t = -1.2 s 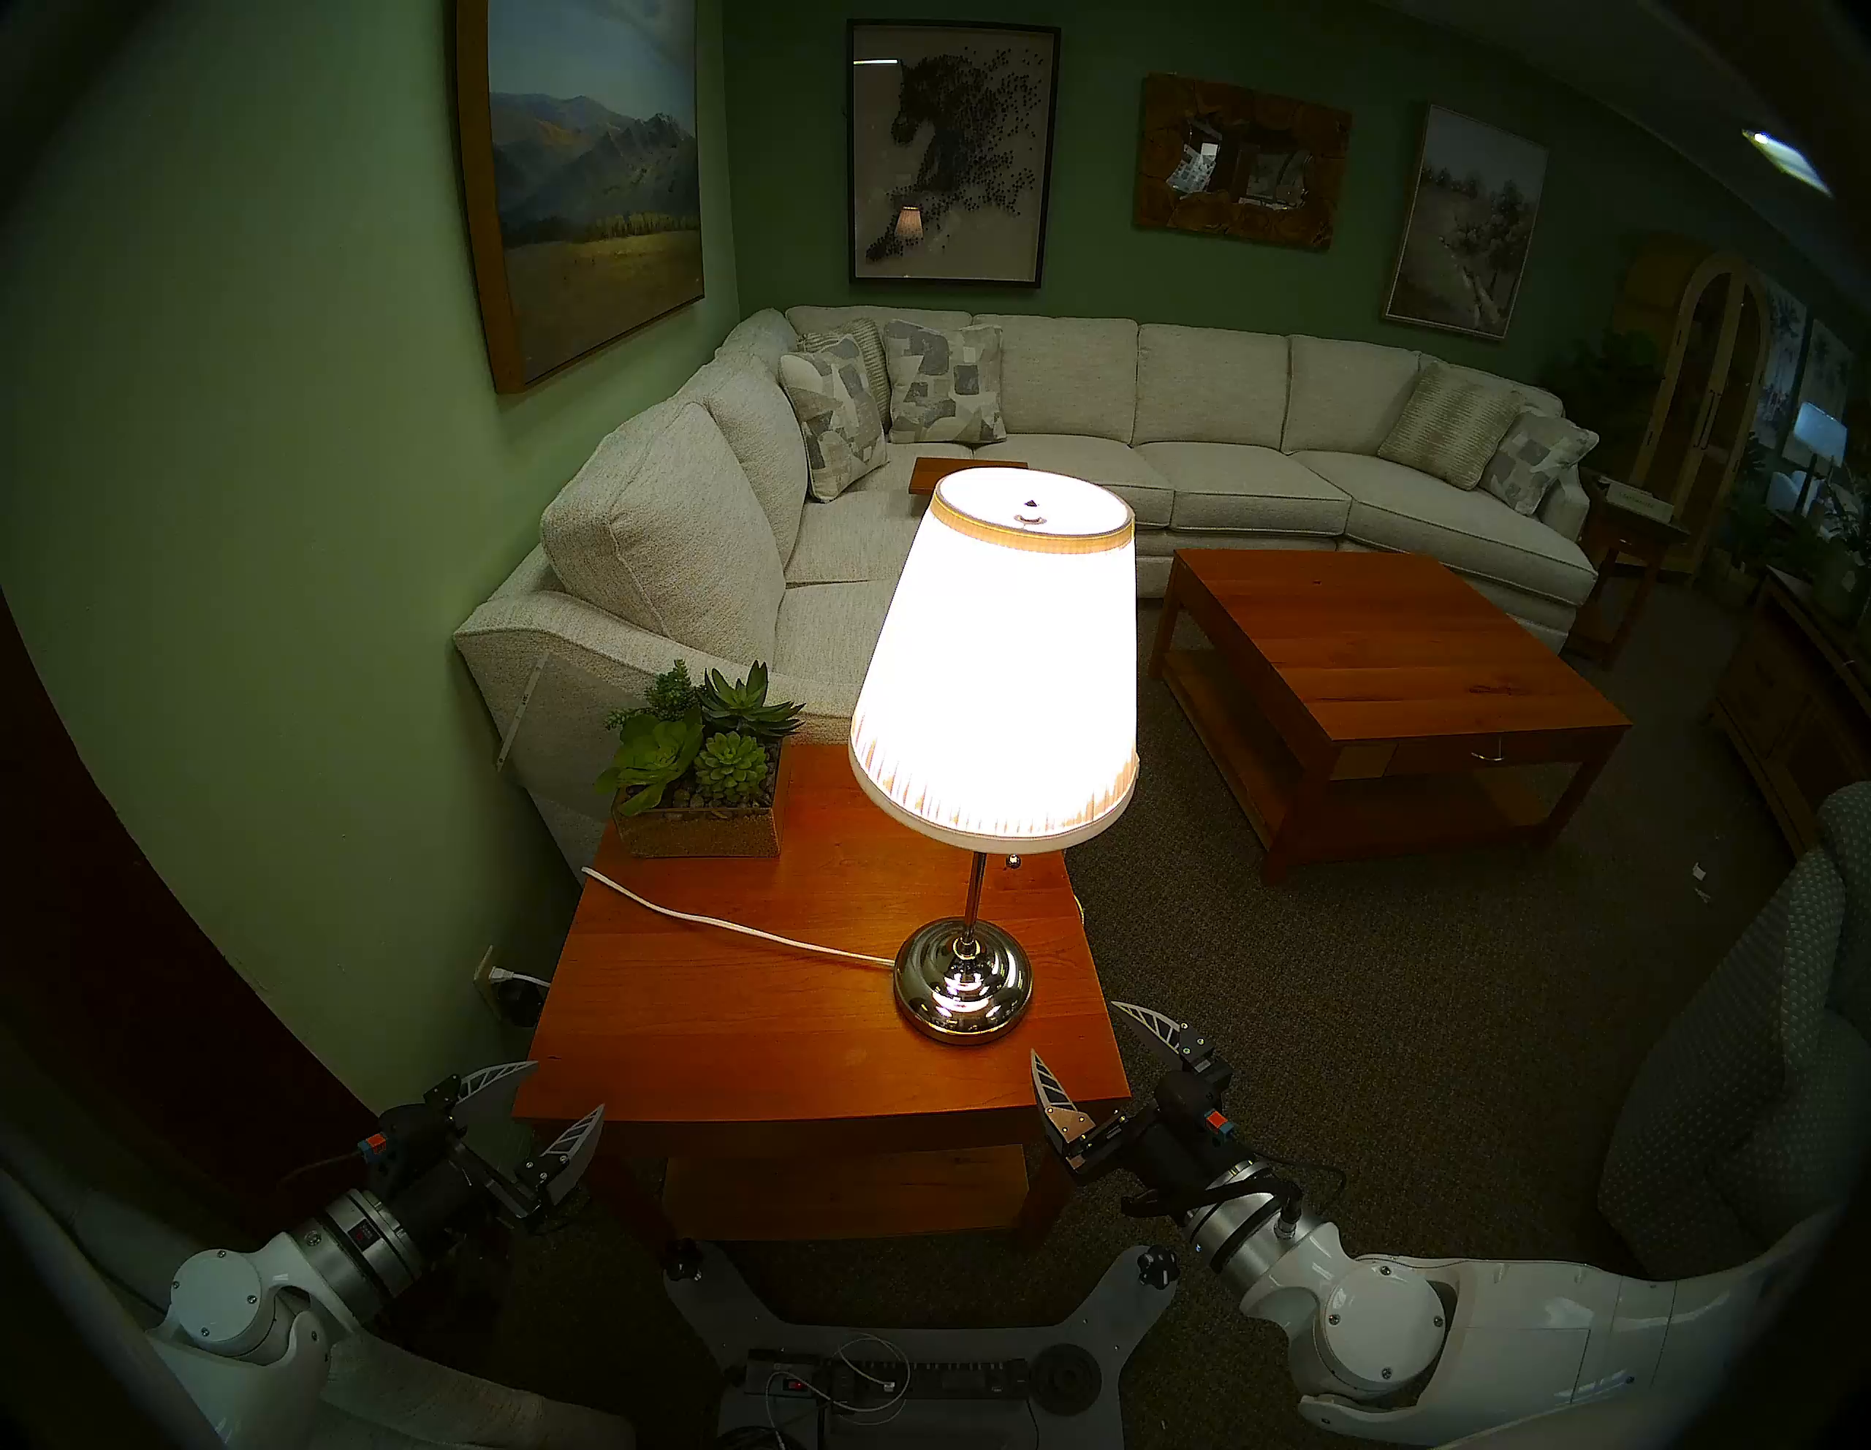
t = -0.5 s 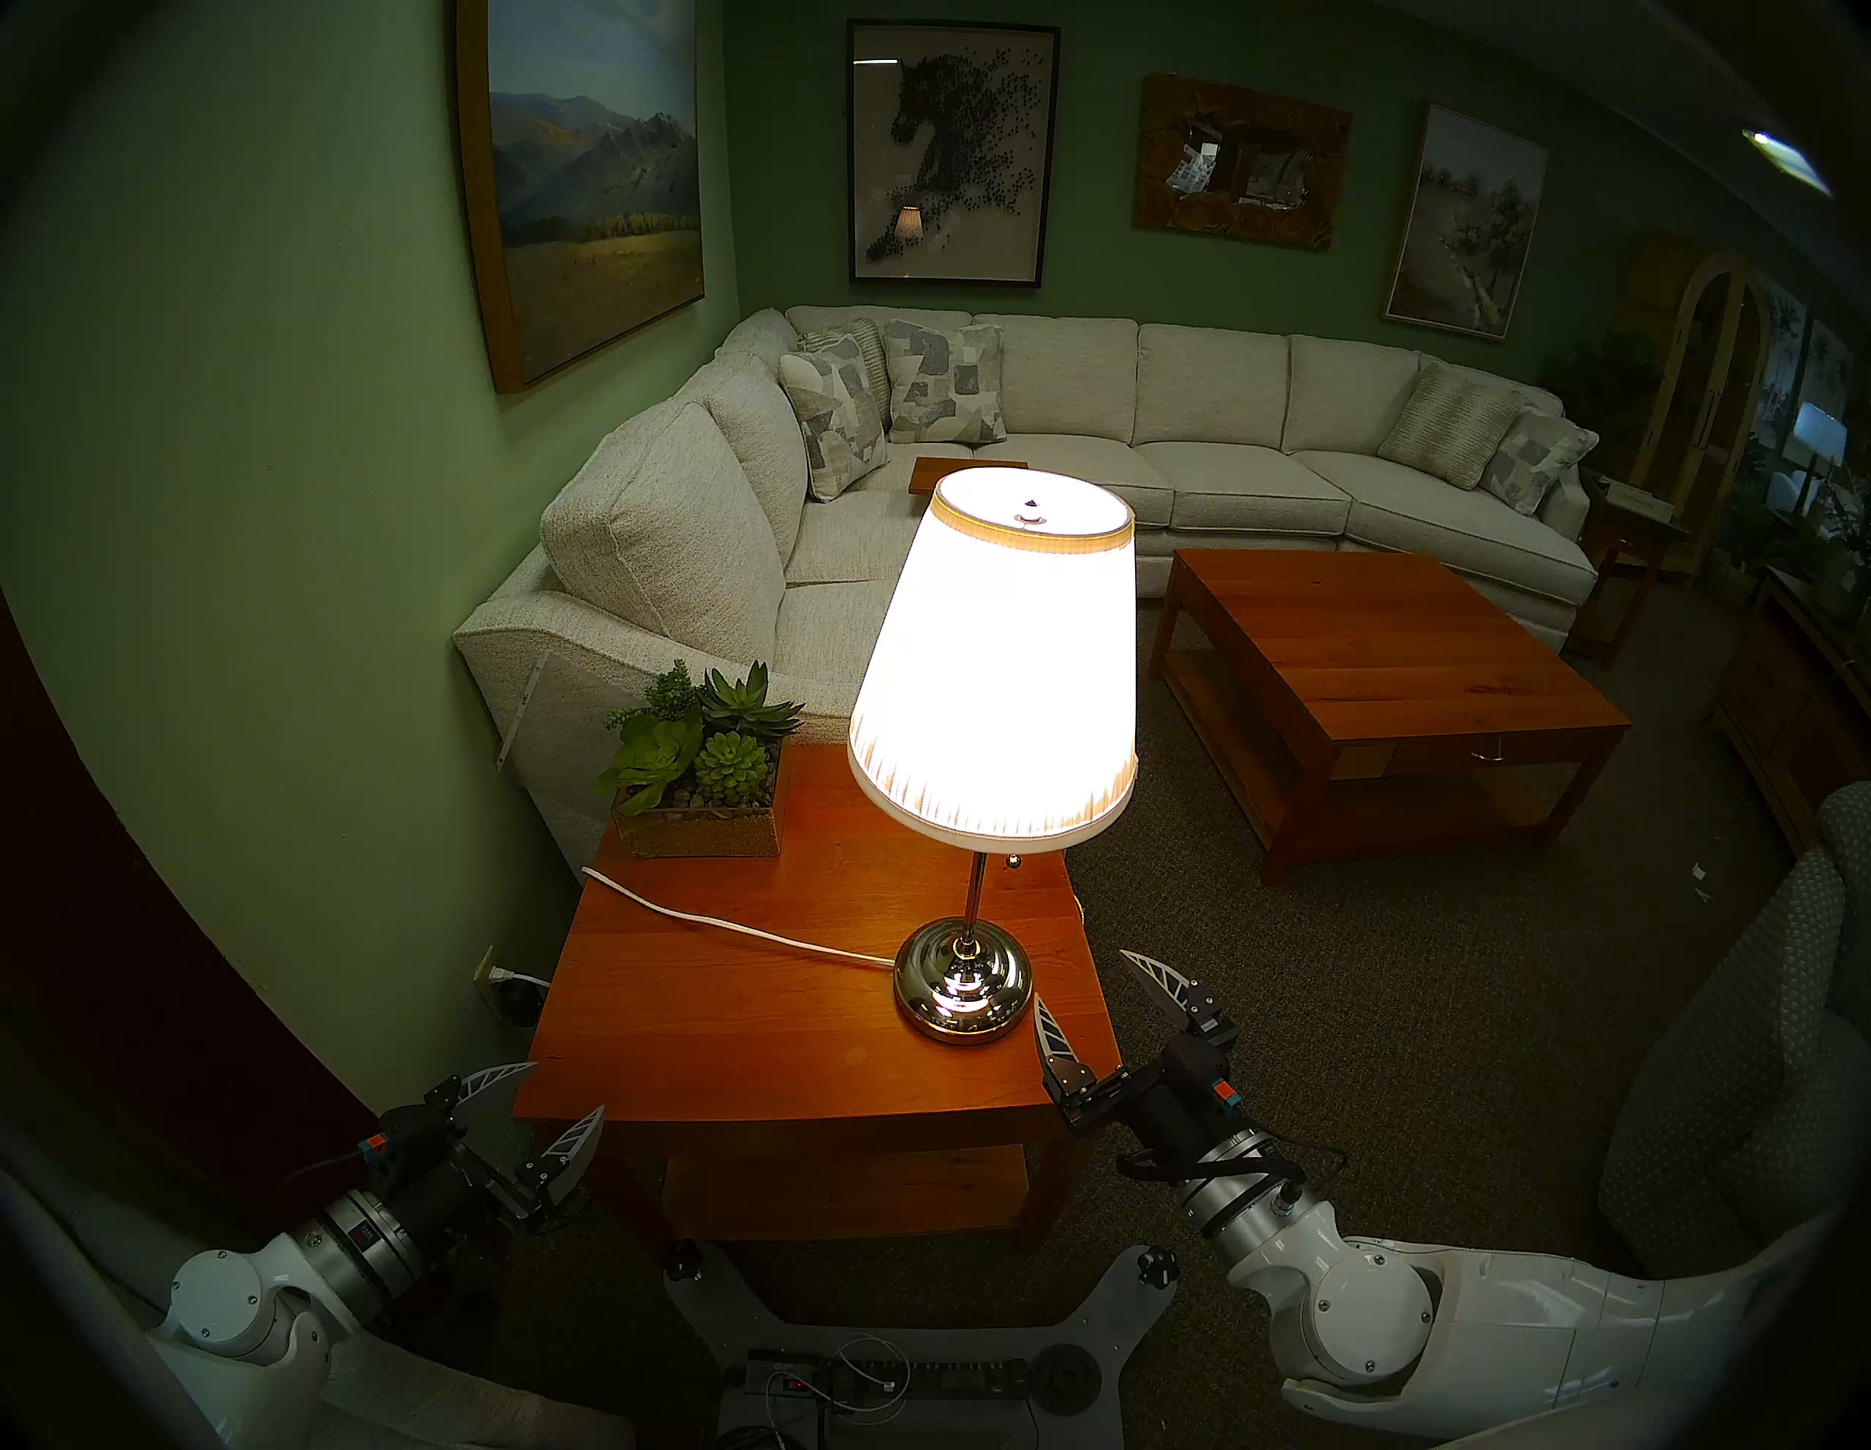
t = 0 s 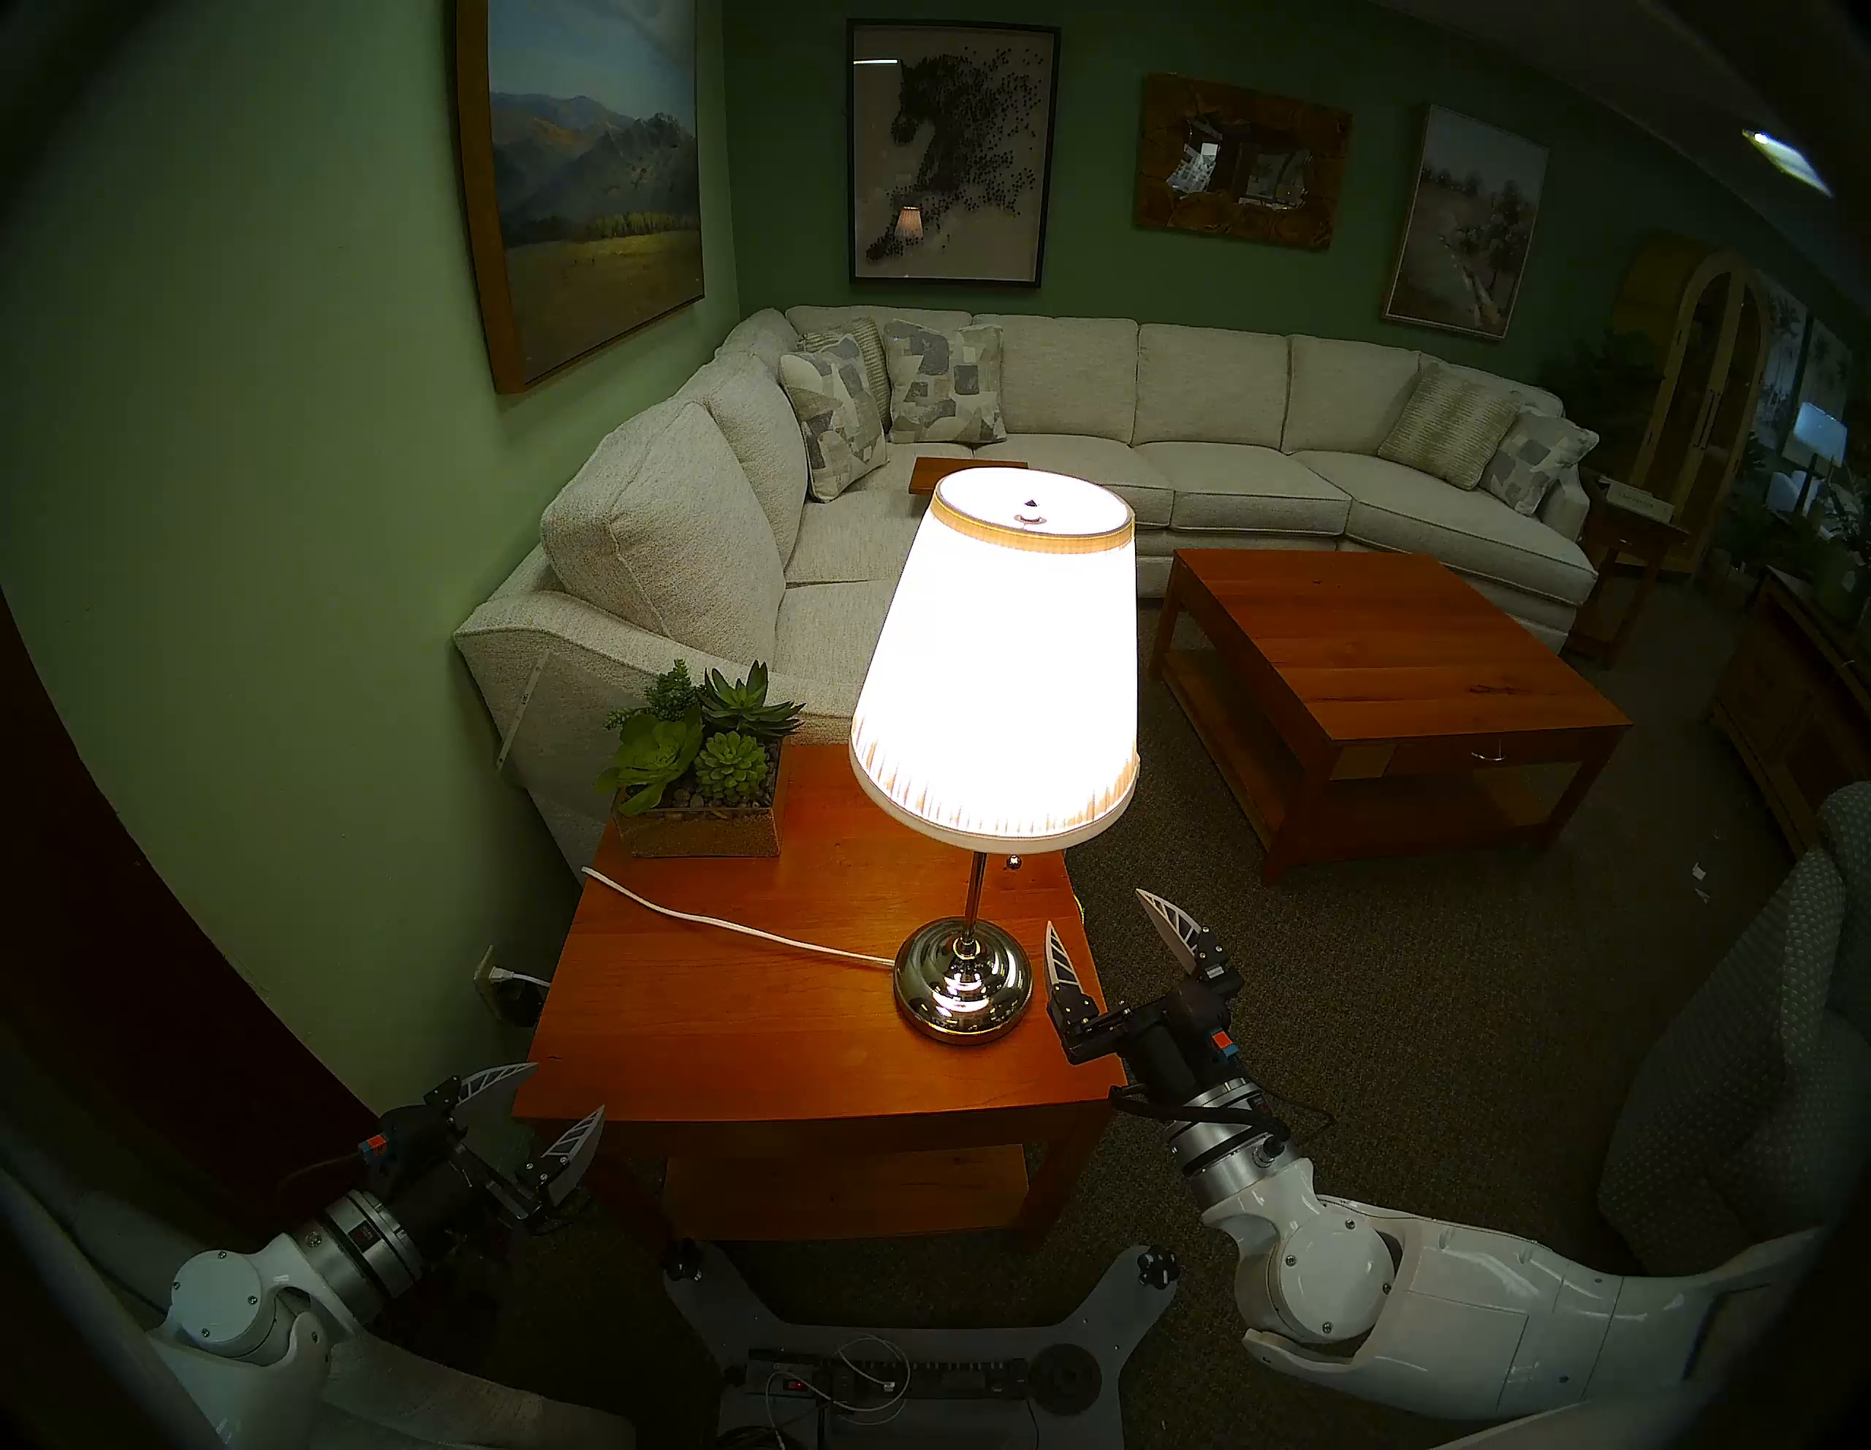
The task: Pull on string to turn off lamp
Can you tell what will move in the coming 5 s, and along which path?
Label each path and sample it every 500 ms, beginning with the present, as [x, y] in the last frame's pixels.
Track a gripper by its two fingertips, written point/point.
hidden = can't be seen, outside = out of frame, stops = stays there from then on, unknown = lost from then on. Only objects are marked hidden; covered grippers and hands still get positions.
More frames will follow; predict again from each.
robot's right gripper: [1159, 934]/[1075, 967] [1120, 880]/[1036, 910] [1084, 830]/[1000, 860] [1078, 832]/[994, 863] [1103, 870]/[1019, 901] [1129, 854]/[1046, 883] [1114, 846]/[1034, 875] [1090, 824]/[1011, 854] [1078, 823]/[1008, 850] [1047, 848]/[1046, 849] [1036, 880]/[1034, 881]

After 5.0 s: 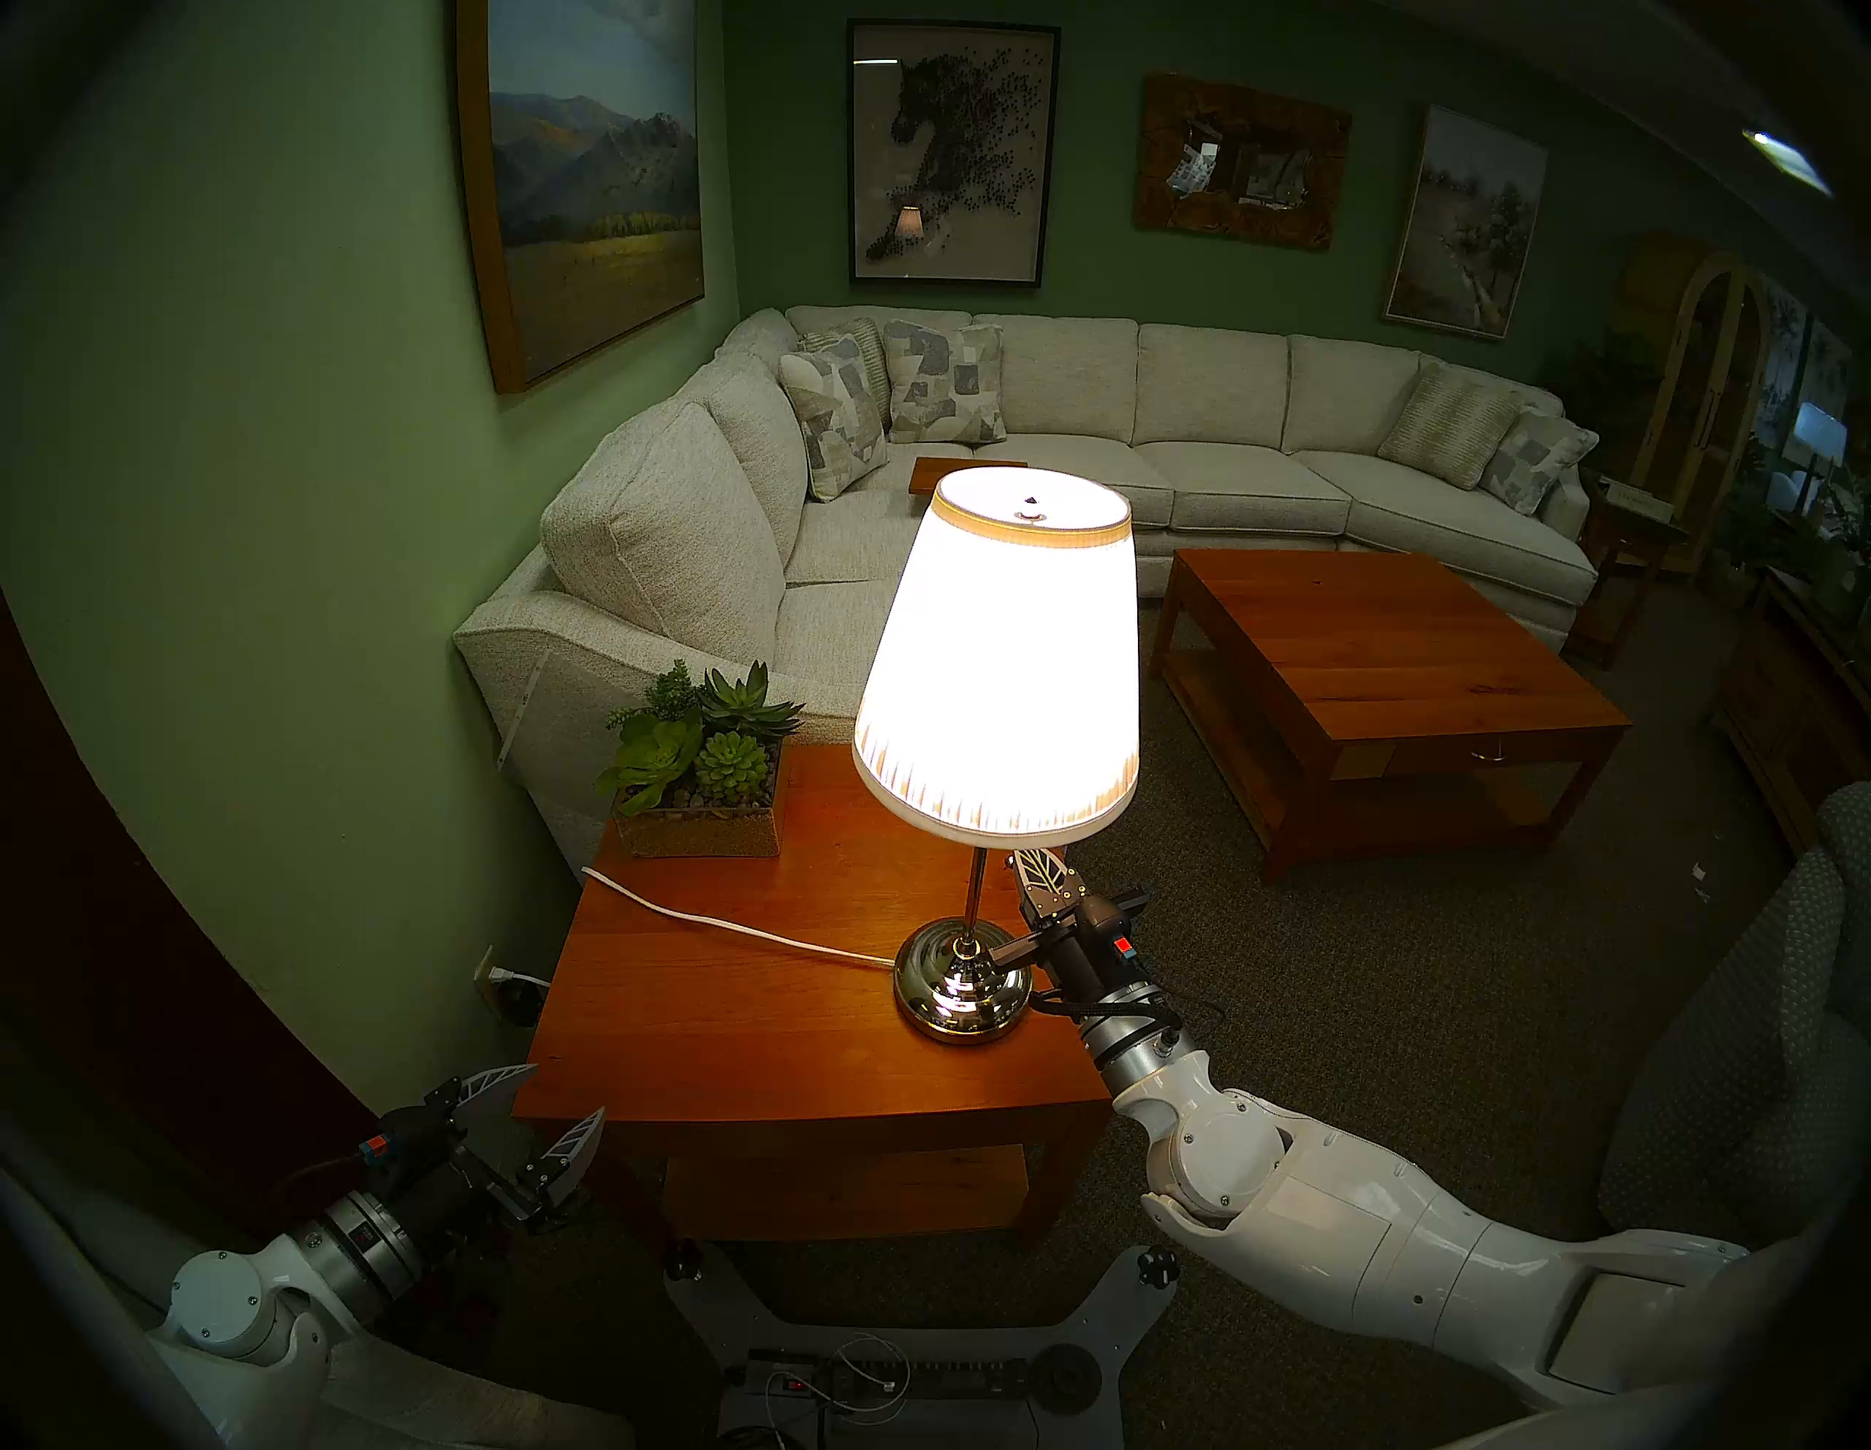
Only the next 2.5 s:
robot's right gripper: [1036, 880]/[1034, 881] [1036, 891]/[1034, 892] [1040, 884]/[1037, 885] [1043, 871]/[1029, 876] [1086, 902]/[1029, 925] [1156, 942]/[1067, 978]

